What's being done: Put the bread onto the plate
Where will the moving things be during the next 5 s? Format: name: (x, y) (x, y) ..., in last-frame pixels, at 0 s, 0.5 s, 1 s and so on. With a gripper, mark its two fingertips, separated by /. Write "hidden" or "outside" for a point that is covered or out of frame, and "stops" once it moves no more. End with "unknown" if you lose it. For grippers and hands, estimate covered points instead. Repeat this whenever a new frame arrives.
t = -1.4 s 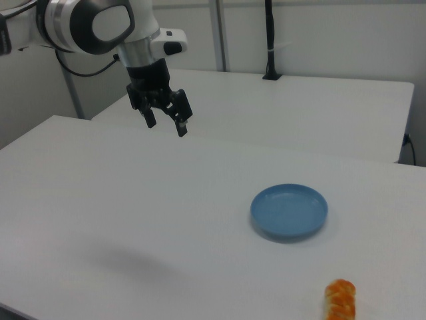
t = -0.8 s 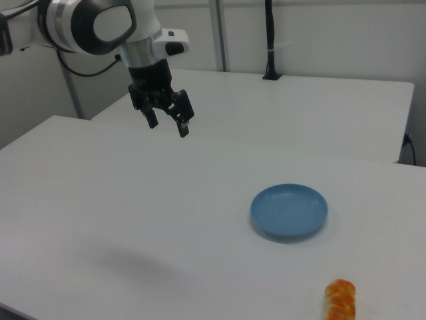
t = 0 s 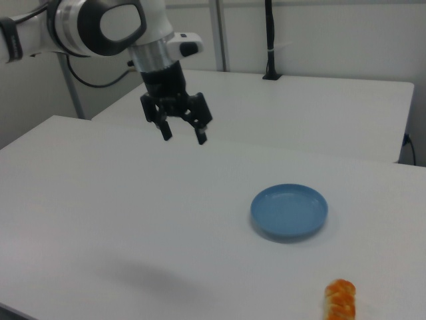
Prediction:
golden bread roll: (340, 305) (340, 305) (340, 305) (340, 305) (340, 305) (336, 297) (321, 260) (303, 217) (288, 187) (283, 198) (278, 209)
gripper: (202, 141)/(170, 139) (272, 172)/(228, 176) (332, 233)/(287, 233) (350, 290)/(306, 282) (362, 313)/(318, 301) (349, 317)/(330, 309) (327, 250)/(314, 241) (298, 195)/(288, 187) (292, 200)/(282, 195) (286, 215)/(272, 210) (293, 212)/(265, 202)

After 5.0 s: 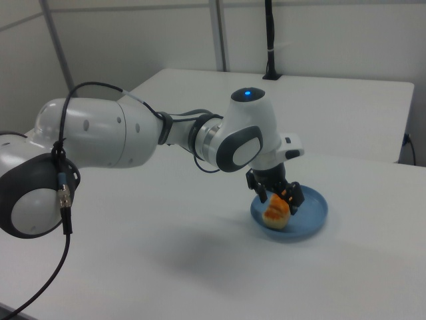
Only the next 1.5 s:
gripper: (293, 213)/(265, 202) (276, 181)/(250, 167) (212, 136)/(189, 122) (184, 126)/(156, 117)

